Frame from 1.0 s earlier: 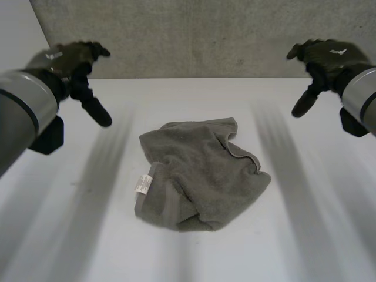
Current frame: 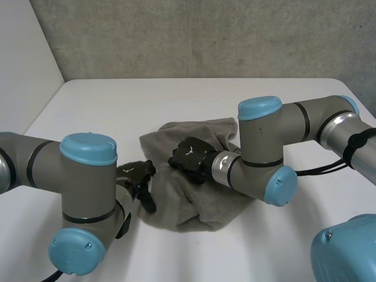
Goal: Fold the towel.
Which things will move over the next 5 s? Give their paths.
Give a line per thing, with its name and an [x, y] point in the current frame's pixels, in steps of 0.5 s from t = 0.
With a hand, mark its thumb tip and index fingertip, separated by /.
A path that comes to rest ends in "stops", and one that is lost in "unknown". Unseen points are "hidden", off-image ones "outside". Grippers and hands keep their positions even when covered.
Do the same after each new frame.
gray towel: [200, 175] [201, 115] [217, 207] [206, 206] [198, 207] [197, 207] [197, 207] [201, 197] [203, 188] [162, 91] [194, 143]
left robot hand: [152, 210]/[154, 172] [125, 88]/[126, 61] [121, 179]/[127, 153] [98, 234]/[109, 172] [112, 217]/[130, 149] [88, 231]/[103, 178] [75, 224]/[86, 207] [61, 183]/[70, 166] [47, 166]/[55, 146] [23, 39]/[31, 23] [85, 122]/[90, 110]
right robot hand: [197, 181]/[171, 163] [256, 80]/[240, 58] [257, 191]/[217, 139] [283, 207]/[256, 160] [297, 214]/[275, 164] [298, 218]/[275, 169] [301, 211]/[280, 163] [294, 173]/[268, 129] [254, 193]/[227, 156] [276, 31]/[266, 16] [266, 176]/[242, 156]

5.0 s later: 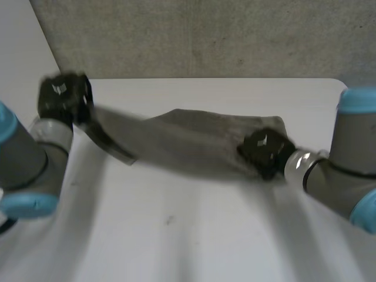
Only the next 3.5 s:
gray towel: [194, 143] [198, 151] [201, 157] [202, 157] [203, 157] [205, 146] [209, 117] [213, 94]
left robot hand: [85, 122]/[90, 110] [85, 146]/[91, 133] [84, 166]/[91, 151] [82, 164]/[90, 149] [81, 165]/[89, 149] [79, 141]/[87, 125] [77, 81]/[83, 65] [75, 32]/[81, 16]
right robot hand: [266, 176]/[242, 156] [278, 178]/[257, 152] [285, 180]/[267, 150] [279, 188]/[262, 163] [284, 192]/[267, 175] [301, 156]/[285, 145] [330, 75]/[319, 65] [352, 11]/[347, 2]

